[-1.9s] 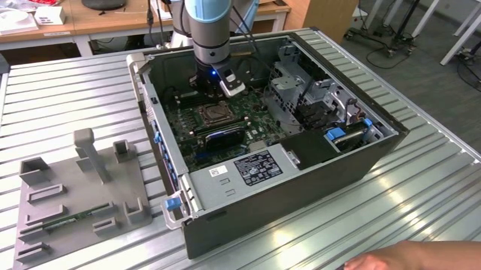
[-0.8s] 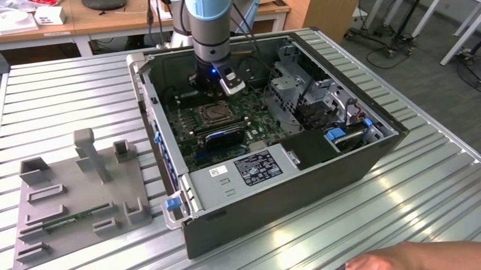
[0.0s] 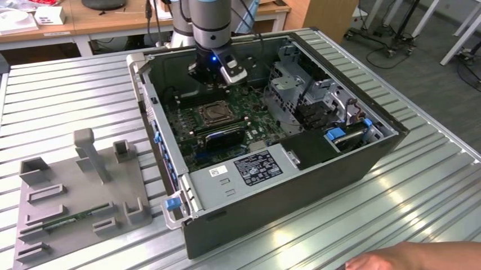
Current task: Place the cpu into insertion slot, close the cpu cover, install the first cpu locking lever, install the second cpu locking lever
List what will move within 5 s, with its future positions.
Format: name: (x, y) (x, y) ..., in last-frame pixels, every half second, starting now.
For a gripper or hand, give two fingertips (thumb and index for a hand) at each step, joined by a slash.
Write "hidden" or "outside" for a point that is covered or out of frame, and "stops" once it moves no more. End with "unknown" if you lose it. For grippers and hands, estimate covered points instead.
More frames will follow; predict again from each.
human hand: (356, 269)/(339, 269) (356, 269)/(339, 269) (356, 269)/(340, 269) (361, 269)/(348, 268) (365, 269)/(355, 268) (362, 269)/(351, 268) (361, 269)/(348, 268) stops

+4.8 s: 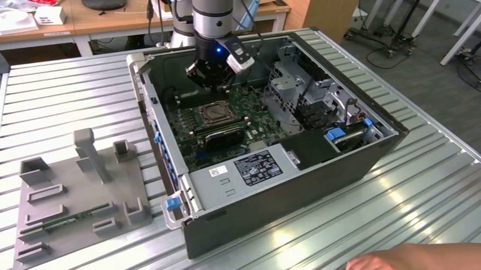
gripper: (214, 97)/(213, 97) (214, 98)/(214, 99) (214, 101)/(214, 101) (216, 103)/(216, 103) (218, 105)/(218, 105) stops

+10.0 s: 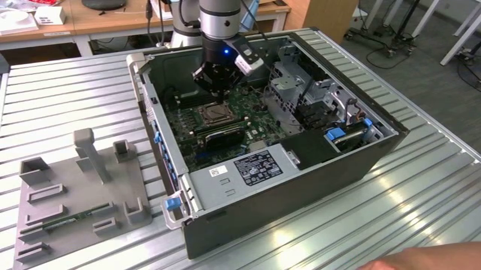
second metal cpu locking lever: (227, 108) (226, 109) (226, 110) (226, 110) (226, 110) (225, 110) (224, 111) (222, 113) (222, 113) stops
gripper: (221, 104)/(221, 104) (223, 107)/(223, 107) (223, 108)/(223, 108) (223, 108)/(223, 108) (222, 108)/(222, 108) (221, 109)/(221, 109) (221, 110)/(221, 110) (218, 112)/(218, 112) (217, 113)/(217, 113) (215, 115)/(215, 115) (214, 117)/(213, 117)

